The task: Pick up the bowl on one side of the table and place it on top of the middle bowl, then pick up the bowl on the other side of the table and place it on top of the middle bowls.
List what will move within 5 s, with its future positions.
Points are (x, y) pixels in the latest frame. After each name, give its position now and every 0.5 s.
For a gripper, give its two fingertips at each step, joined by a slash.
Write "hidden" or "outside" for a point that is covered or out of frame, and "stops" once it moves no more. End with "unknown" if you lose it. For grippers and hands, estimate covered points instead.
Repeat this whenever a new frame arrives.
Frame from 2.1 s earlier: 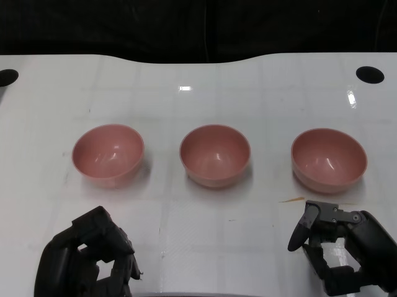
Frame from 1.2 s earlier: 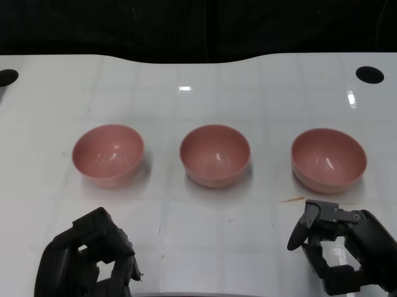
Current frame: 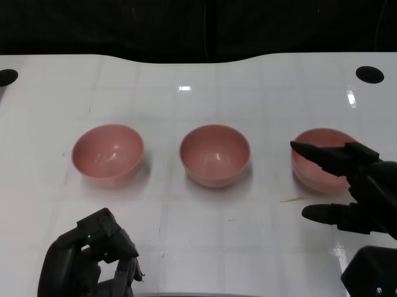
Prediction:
pink bowl: (329, 160) (329, 160) (328, 160) (321, 155) (298, 129) (256, 101) (215, 108) (206, 124) (208, 137) (215, 148) (217, 148)
left gripper: (132, 253)/(138, 256) (133, 254)/(138, 256) (133, 253)/(138, 256) (133, 254)/(139, 256) (134, 254)/(139, 257) (135, 253)/(141, 256) (137, 254)/(143, 256) (138, 255)/(144, 258) stops
right gripper: (301, 213)/(290, 142) (308, 206)/(298, 136) (310, 206)/(297, 150) (304, 197)/(295, 161) (287, 168)/(285, 148) (249, 146)/(247, 128) (215, 154)/(210, 134) (207, 168)/(201, 147) (210, 178)/(203, 156) (219, 183)/(207, 160) (223, 187)/(208, 152)

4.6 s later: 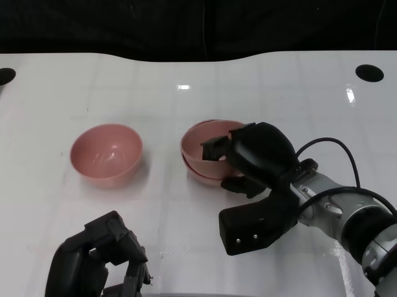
pink bowl: (108, 155) (108, 155) (108, 155) (108, 155) (108, 155) (108, 155) (108, 155) (108, 155) (106, 156) (107, 149) (145, 119)
left gripper: (140, 259)/(147, 261) (139, 257)/(145, 260) (137, 256)/(143, 260) (136, 255)/(141, 259) (142, 240)/(144, 235) (136, 228)/(140, 180) (123, 204)/(122, 133) (123, 188)/(122, 126) (126, 194)/(127, 153) (133, 185)/(134, 159) (142, 150)/(144, 135)
right gripper: (221, 184)/(208, 160) (224, 187)/(208, 150) (227, 191)/(208, 140) (231, 195)/(207, 131) (261, 228)/(241, 185) (289, 240)/(272, 230) (304, 238)/(289, 242) (302, 238)/(288, 242) (300, 240)/(286, 244) (299, 240)/(284, 245) (297, 240)/(283, 244)

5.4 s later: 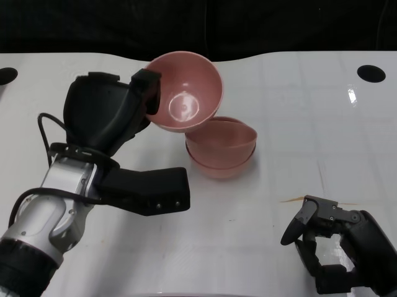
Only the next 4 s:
pink bowl: (183, 92) (198, 82) (216, 112) (218, 124) (218, 129) stops
left gripper: (151, 119)/(153, 113) (161, 103)/(166, 98) (187, 126)/(198, 114) (195, 149)/(206, 135) (201, 159)/(217, 119) (202, 164)/(221, 94) (180, 187)/(192, 140) (133, 221)/(151, 218) (123, 233)/(127, 241)

